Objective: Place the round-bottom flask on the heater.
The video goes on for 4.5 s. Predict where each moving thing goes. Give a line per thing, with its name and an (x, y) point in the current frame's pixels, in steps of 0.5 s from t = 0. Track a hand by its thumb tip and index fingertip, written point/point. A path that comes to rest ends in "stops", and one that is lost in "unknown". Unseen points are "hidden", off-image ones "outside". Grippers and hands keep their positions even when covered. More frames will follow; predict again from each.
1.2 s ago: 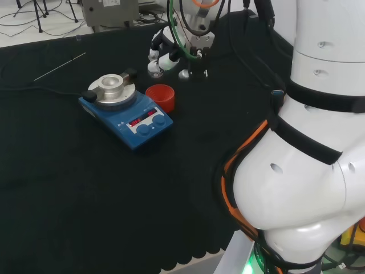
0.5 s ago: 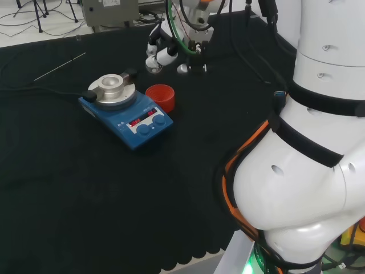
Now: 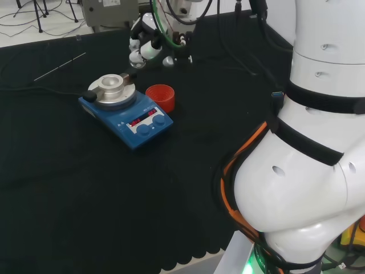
clear glass round-bottom flask: (137, 58) (121, 61) (105, 64) (104, 68) (105, 70) (108, 72) (109, 75) stops
white and black robot hand: (141, 55)/(133, 49) (126, 57)/(117, 51) (111, 59)/(100, 54) (109, 63)/(99, 59) (111, 65)/(101, 61) (113, 67)/(104, 63) (115, 71)/(107, 68) (115, 72)/(106, 66) (112, 73)/(96, 54) (115, 70)/(98, 49)

